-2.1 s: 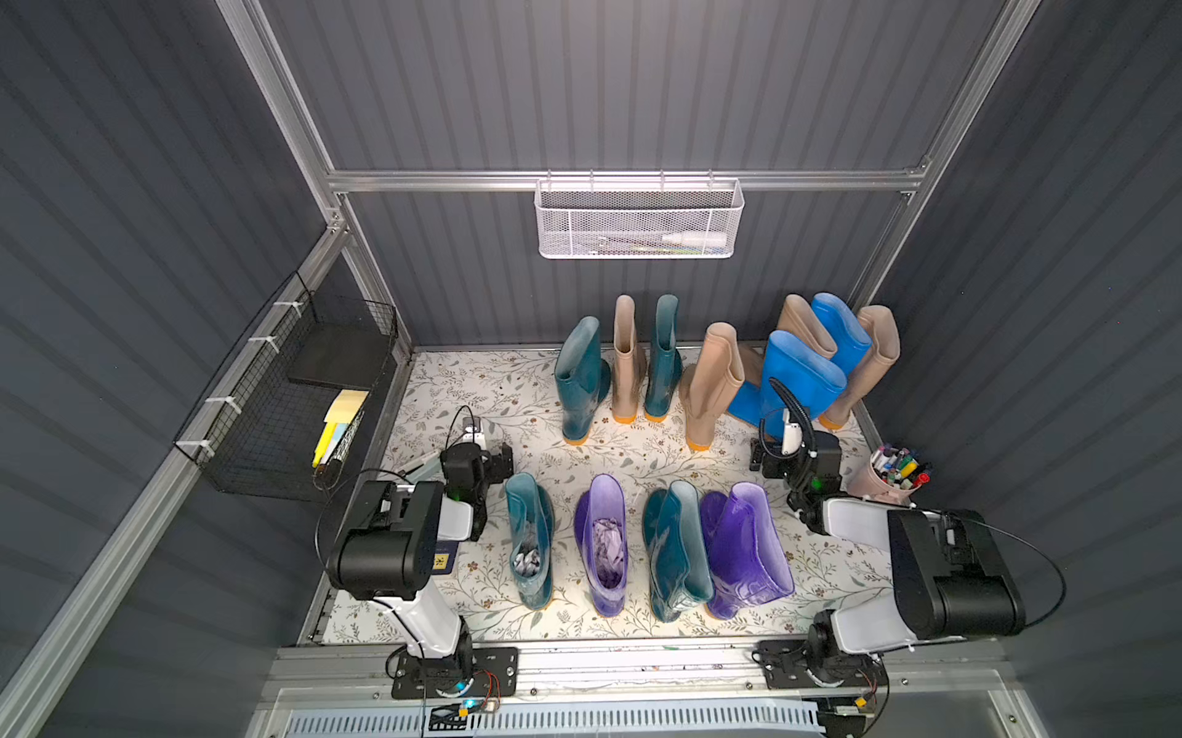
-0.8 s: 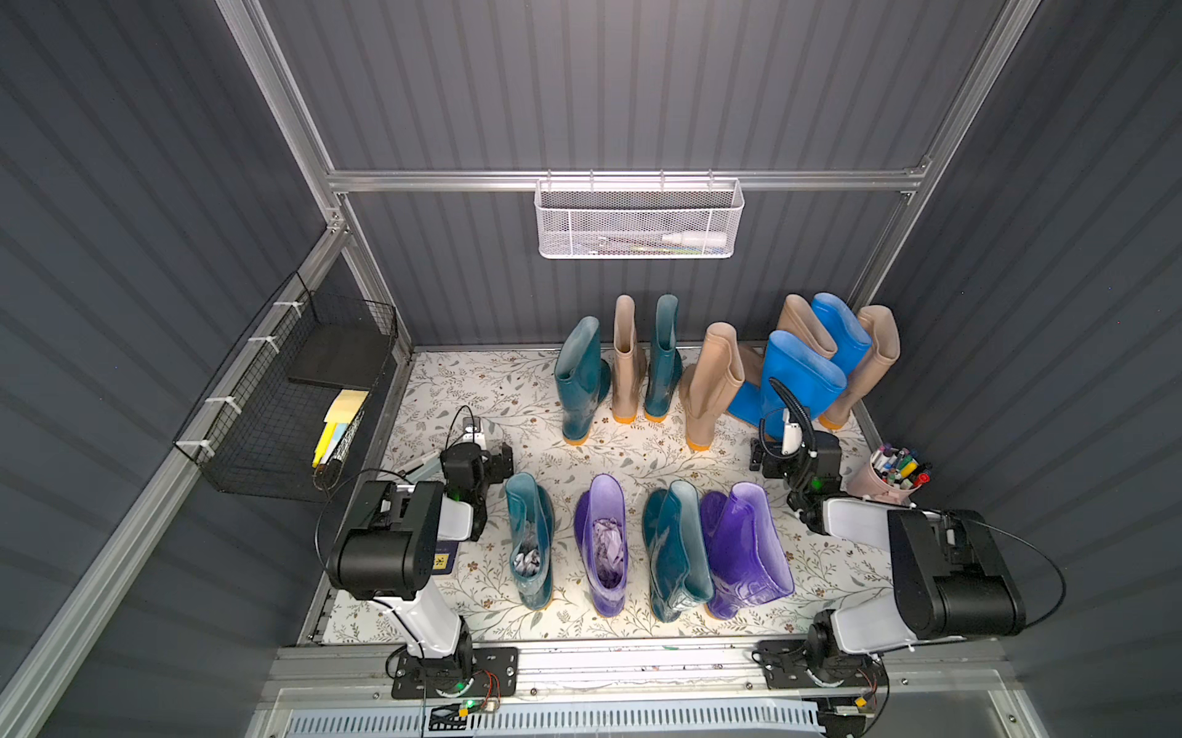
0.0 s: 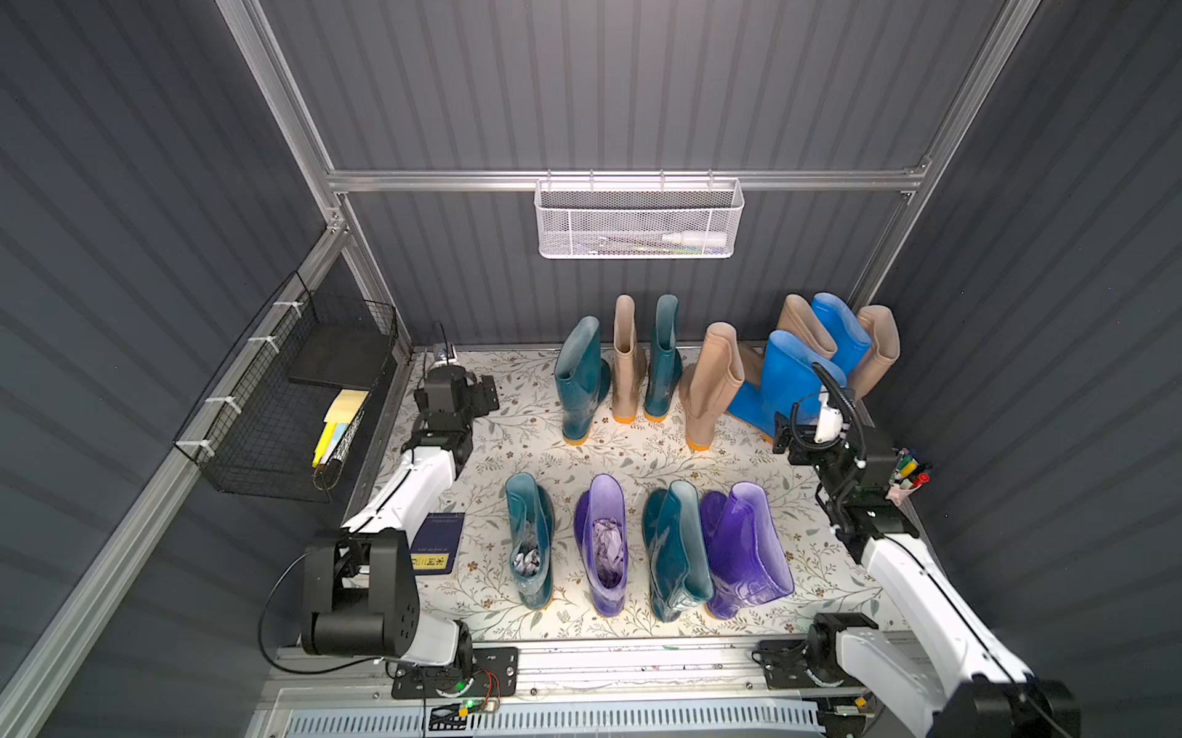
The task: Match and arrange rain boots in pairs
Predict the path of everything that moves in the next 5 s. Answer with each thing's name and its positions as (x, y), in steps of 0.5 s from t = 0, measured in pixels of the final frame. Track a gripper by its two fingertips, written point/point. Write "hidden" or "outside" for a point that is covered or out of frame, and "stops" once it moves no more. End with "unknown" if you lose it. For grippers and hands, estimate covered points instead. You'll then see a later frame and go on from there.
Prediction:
teal rain boot: (582, 380) (582, 380) (582, 380) (582, 380) (582, 380) (581, 382) (574, 382) (542, 372) (511, 363) (481, 361) (451, 360)
left gripper: (495, 380)/(497, 406) (532, 328)/(534, 356) (597, 323)/(593, 352) (595, 335)/(590, 364) (593, 345)/(587, 372) (591, 345)/(585, 368) (584, 343)/(578, 363) (556, 334)/(550, 353) (528, 327)/(522, 345) (497, 327)/(492, 345) (467, 327)/(462, 345)
right gripper: (778, 417)/(774, 450) (787, 367)/(790, 408) (750, 393)/(763, 424) (748, 398)/(763, 429) stops

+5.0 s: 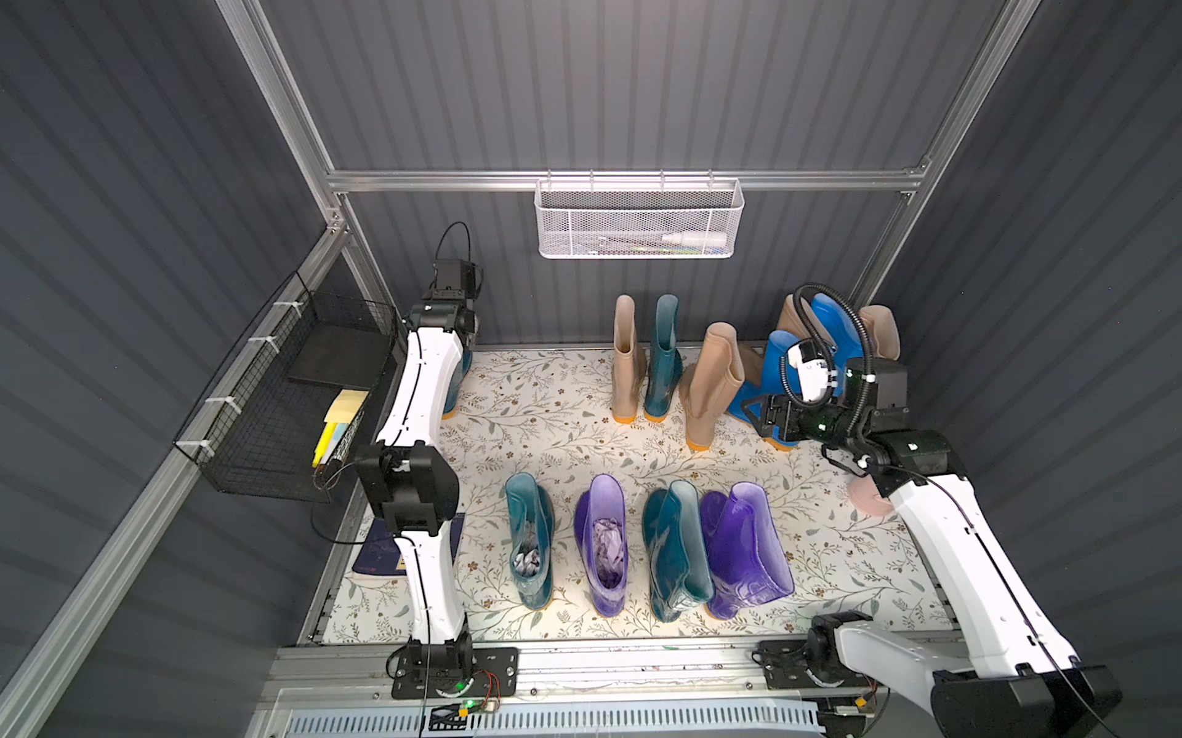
left gripper: (467, 327)/(462, 345) (473, 330)/(467, 349) (465, 330)/(460, 349) (465, 332)/(460, 350) (465, 330)/(460, 351) (467, 323)/(464, 347) (469, 310)/(465, 338) (515, 299)/(513, 328) (542, 326)/(544, 359) (563, 347)/(563, 384) (563, 353)/(562, 391)
right gripper: (744, 404)/(761, 435) (744, 406)/(761, 435) (742, 406)/(759, 437) (742, 407)/(758, 437) (742, 408)/(757, 437) (741, 410)/(757, 439) (737, 415)/(754, 445) (741, 402)/(755, 432) (700, 341)/(712, 370) (659, 301)/(667, 327) (655, 315)/(661, 339)

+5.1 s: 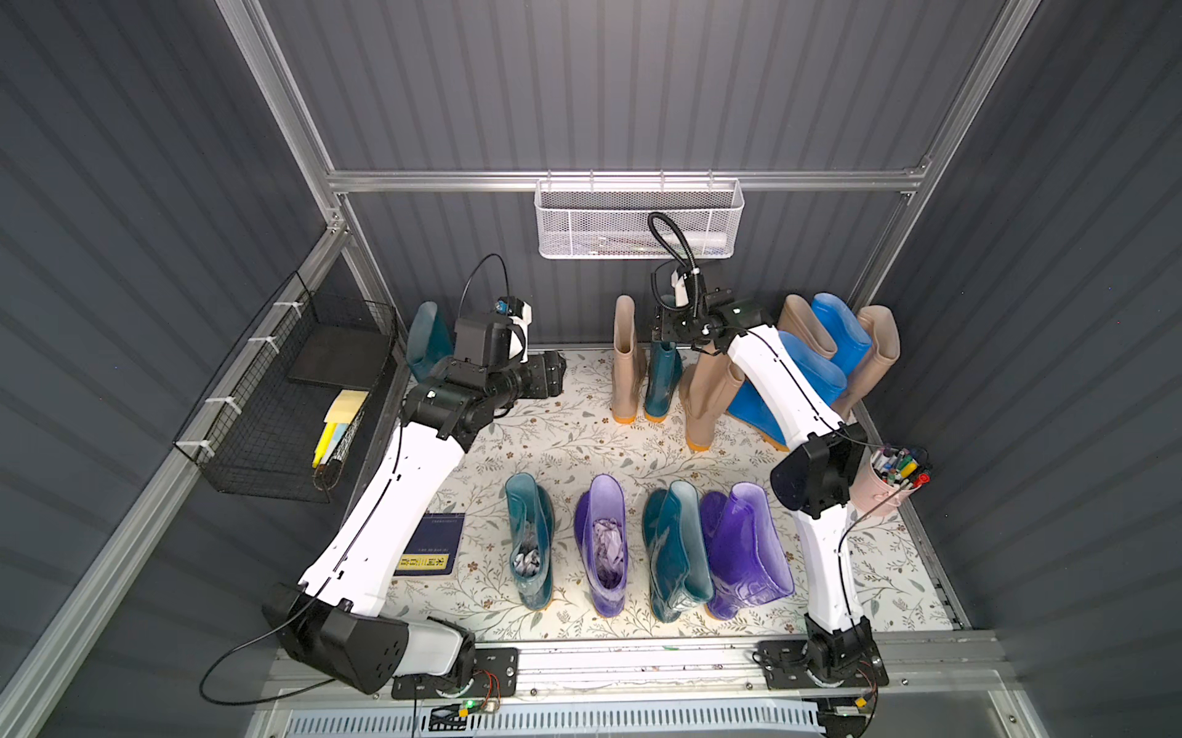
teal rain boot: (663, 360) (663, 361) (667, 354) (670, 327) (643, 307) (593, 327) (575, 373) (567, 398) stops
left gripper: (563, 354)/(561, 393) (557, 359)/(556, 397) (551, 361)/(550, 401) (546, 357)/(545, 398) (539, 355)/(539, 396) (533, 358)/(534, 400) (532, 365)/(532, 405) (534, 368)/(534, 409) (543, 362)/(544, 401) (560, 351)/(561, 387) (587, 343)/(589, 376)
right gripper: (654, 317)/(659, 341) (663, 320)/(666, 340) (677, 314)/(679, 334) (678, 290)/(684, 314) (654, 273)/(664, 300) (604, 294)/(617, 320) (576, 339)/(588, 364) (566, 357)/(578, 382) (581, 340)/(598, 370) (632, 333)/(650, 366) (674, 362)/(693, 395)

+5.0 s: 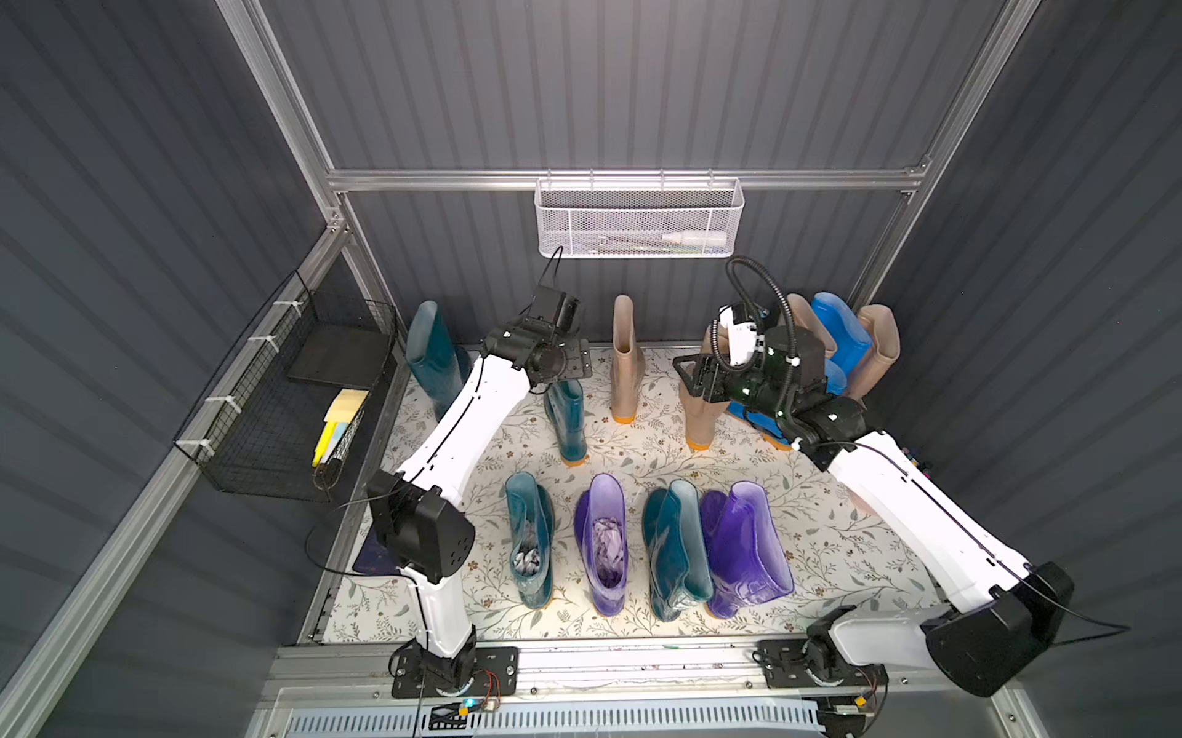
teal rain boot: (563, 400) (563, 401) (556, 398) (529, 386) (494, 372) (478, 365) stops
left gripper: (587, 343)/(589, 376) (578, 353)/(576, 378) (564, 351)/(559, 370) (531, 339)/(526, 359) (497, 327)/(493, 346) (478, 321)/(474, 340) (475, 325)/(471, 344) (478, 319)/(476, 343) (482, 308)/(481, 338) (488, 287)/(488, 323) (523, 287)/(523, 323)

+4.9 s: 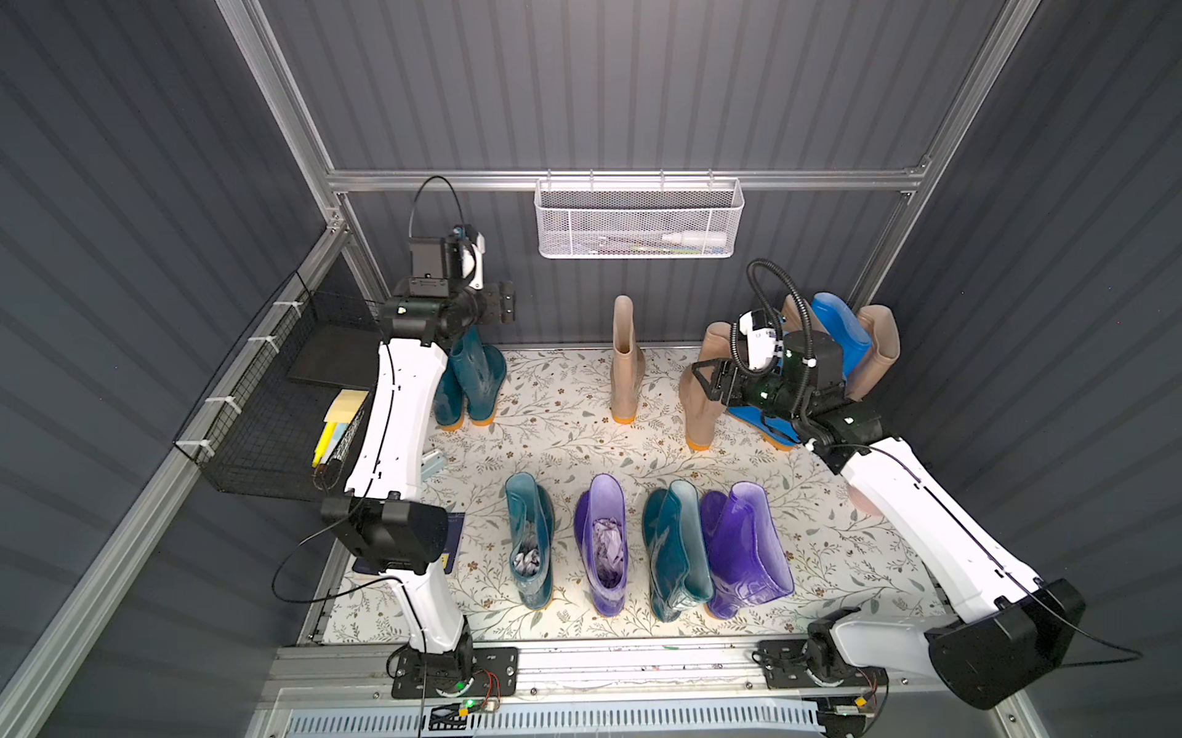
beige rain boot: (626, 362) (626, 362) (626, 362) (626, 362) (626, 362) (626, 362) (609, 364) (566, 362) (538, 368) (535, 372) (517, 369)
left gripper: (513, 284)/(513, 321) (562, 299)/(562, 333) (611, 314)/(610, 345) (640, 325)/(638, 353) (638, 329)/(635, 353) (635, 334)/(632, 354) (615, 329)/(612, 349) (578, 324)/(574, 344) (550, 328)/(547, 348) (538, 331)/(534, 350) (518, 328)/(515, 349)
right gripper: (693, 365)/(709, 399) (697, 370)/(713, 403) (701, 374)/(718, 408) (704, 377)/(720, 412) (704, 377)/(720, 413) (704, 378)/(720, 413) (702, 378)/(718, 413) (693, 381)/(710, 413) (675, 384)/(694, 412) (656, 377)/(676, 407) (651, 380)/(671, 409)

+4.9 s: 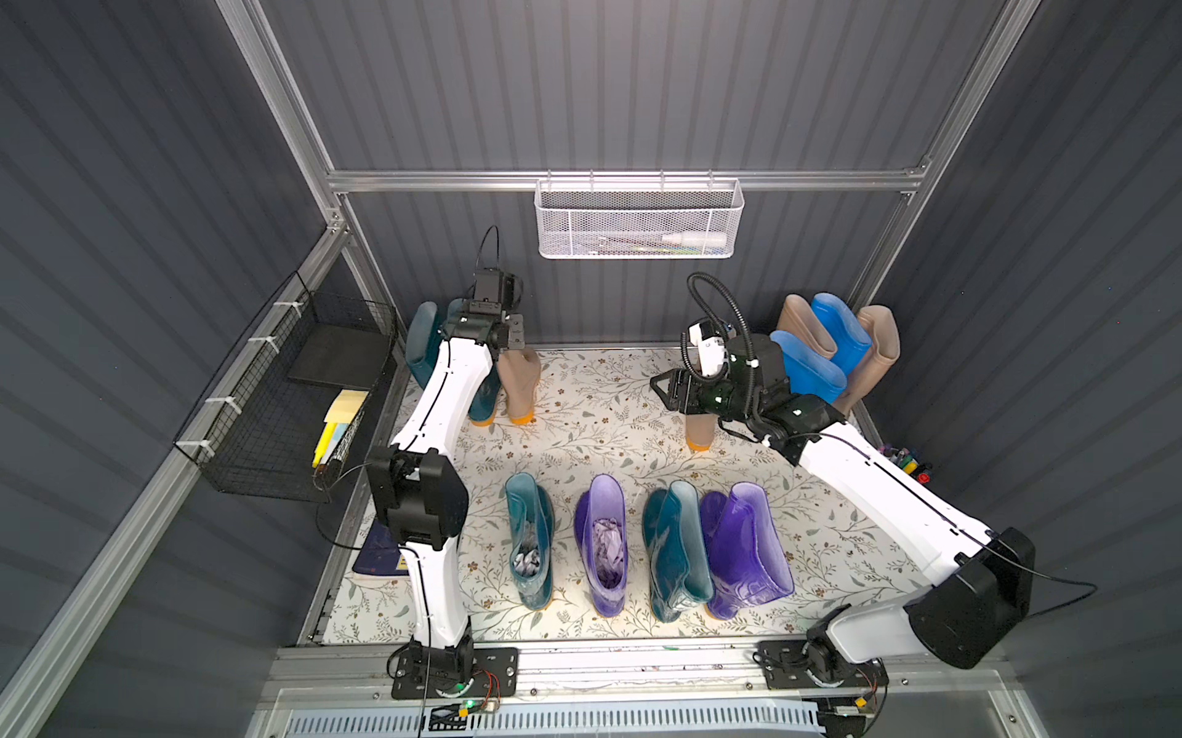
beige rain boot: (709, 386) (709, 386) (709, 386) (709, 386) (709, 386) (709, 386) (701, 381) (656, 373) (601, 379) stops
left gripper: (517, 328)/(513, 349) (522, 324)/(520, 349) (524, 312)/(524, 342) (519, 293)/(523, 326) (579, 309)/(578, 347) (599, 339)/(597, 378) (590, 344)/(588, 383) stops
right gripper: (650, 380)/(670, 410) (653, 375)/(674, 406) (666, 360)/(685, 393) (698, 344)/(711, 376) (719, 348)/(728, 376) (712, 362)/(719, 385) (710, 355)/(714, 374) (660, 338)/(666, 358) (608, 349)/(617, 368) (594, 339)/(609, 363) (595, 332)/(613, 358)

